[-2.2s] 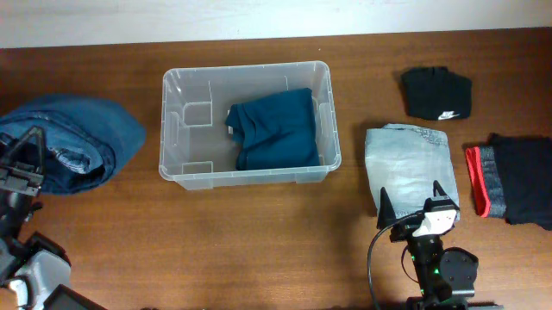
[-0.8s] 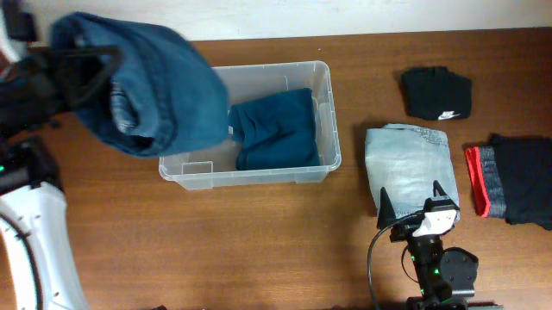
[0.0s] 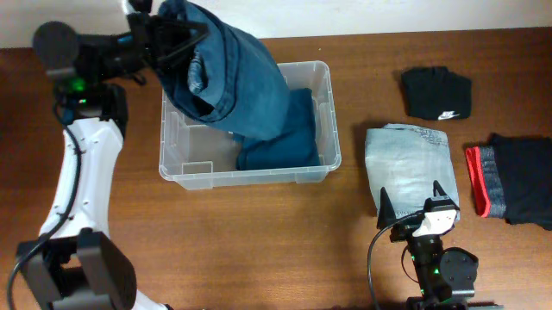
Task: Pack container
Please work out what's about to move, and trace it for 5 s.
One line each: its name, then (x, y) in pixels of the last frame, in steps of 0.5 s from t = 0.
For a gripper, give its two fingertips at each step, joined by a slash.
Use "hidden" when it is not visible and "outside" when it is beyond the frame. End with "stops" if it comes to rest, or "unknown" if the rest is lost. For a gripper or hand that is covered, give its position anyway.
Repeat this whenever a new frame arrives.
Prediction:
dark blue folded jeans: (224, 73) (281, 95) (268, 95) (265, 103) (263, 108) stops
robot's left gripper: (212, 35)/(211, 34) (265, 56)/(265, 55) (258, 60)/(256, 45) (253, 61)/(249, 46) (238, 13)/(233, 14) outside (78, 32)/outside (122, 15)/(162, 1) (229, 31)/(245, 35) (322, 73)/(322, 73) (328, 95)/(328, 95)

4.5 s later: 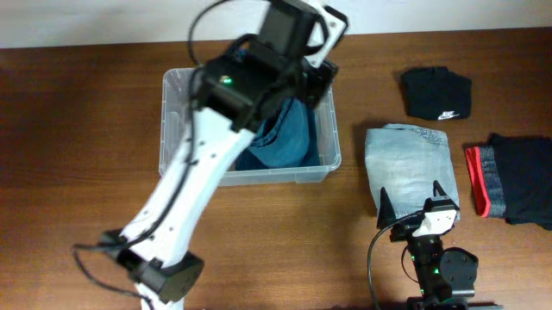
dark blue folded jeans: (263, 108) (263, 108) (254, 112) (233, 123) (228, 125) (227, 126) (226, 126) (223, 126) stops
robot's left gripper: (322, 73)/(322, 73) (328, 95)/(328, 95) (303, 105)/(303, 105) (245, 111)/(245, 111) (222, 107)/(222, 107) (263, 94)/(263, 94) (255, 118)/(255, 118) (252, 111)/(252, 111) (247, 92)/(247, 92) (228, 93)/(228, 93) (239, 110)/(239, 110)

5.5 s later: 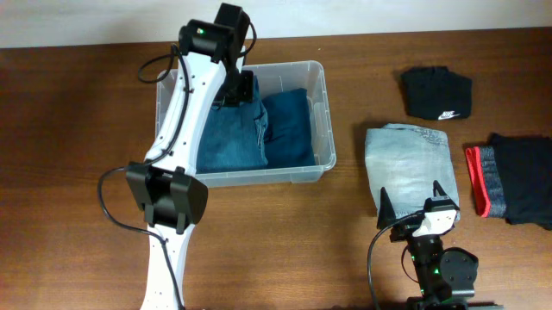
robot's left gripper: (235, 108)/(235, 108) (250, 137)/(250, 137) (250, 150)/(250, 150) (250, 92)/(250, 92) (249, 97)/(249, 97) (243, 100)/(243, 100) (238, 131)/(238, 131) (253, 151)/(253, 151) (244, 131)/(244, 131) (214, 112)/(214, 112) (202, 115)/(202, 115)

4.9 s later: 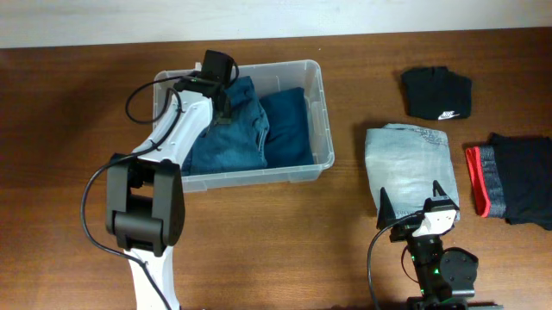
robot's left gripper: (204, 115)/(204, 115) (221, 107)/(221, 107) (261, 150)/(261, 150) (267, 130)/(267, 130) (240, 114)/(240, 114) (248, 129)/(248, 129) (242, 150)/(242, 150) (246, 160)/(246, 160) (247, 161)/(247, 161) (172, 118)/(219, 114) (48, 160)/(92, 129)

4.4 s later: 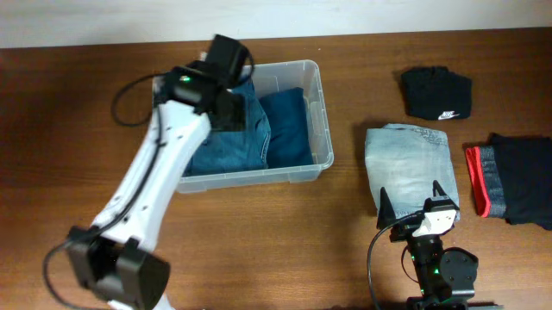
robot's left gripper: (200, 121)/(232, 120) (65, 150)/(112, 124) outside/(30, 159) outside outside outside (32, 194)/(67, 159) (147, 166)/(192, 167) (141, 216)/(194, 224) (102, 290)/(168, 297) (88, 299)/(157, 300)
robot's right gripper: (384, 188)/(429, 183) (384, 188)/(429, 183) (384, 188)/(429, 183) (384, 188)/(429, 183) (383, 187)/(423, 184) (382, 187)/(422, 184) (387, 184)/(428, 182) (390, 182)/(431, 180) (418, 179)/(464, 186) (427, 160)/(477, 168) (424, 160)/(471, 169)

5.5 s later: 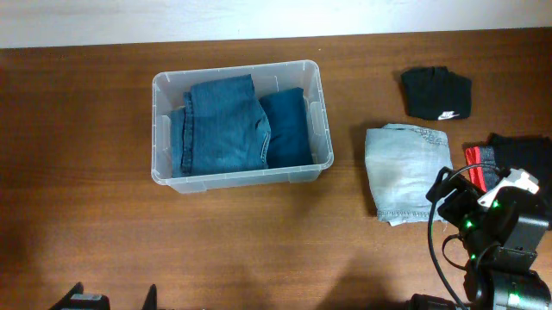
light blue folded jeans: (411, 173) (411, 173) (411, 173) (411, 173) (411, 173) (410, 172) (402, 169) (395, 166) (390, 164) stops
robot's left gripper: (86, 295)/(155, 296) (49, 304)/(124, 290) outside/(121, 302) outside stops
robot's right gripper: (443, 170)/(483, 197) (464, 179)/(496, 216) (458, 172)/(484, 206) (444, 158)/(472, 181) (431, 169)/(458, 188) (419, 170)/(441, 188) (407, 172)/(426, 190) (406, 169)/(424, 186) (404, 165)/(421, 183) (418, 157)/(441, 173) (413, 163)/(436, 176)

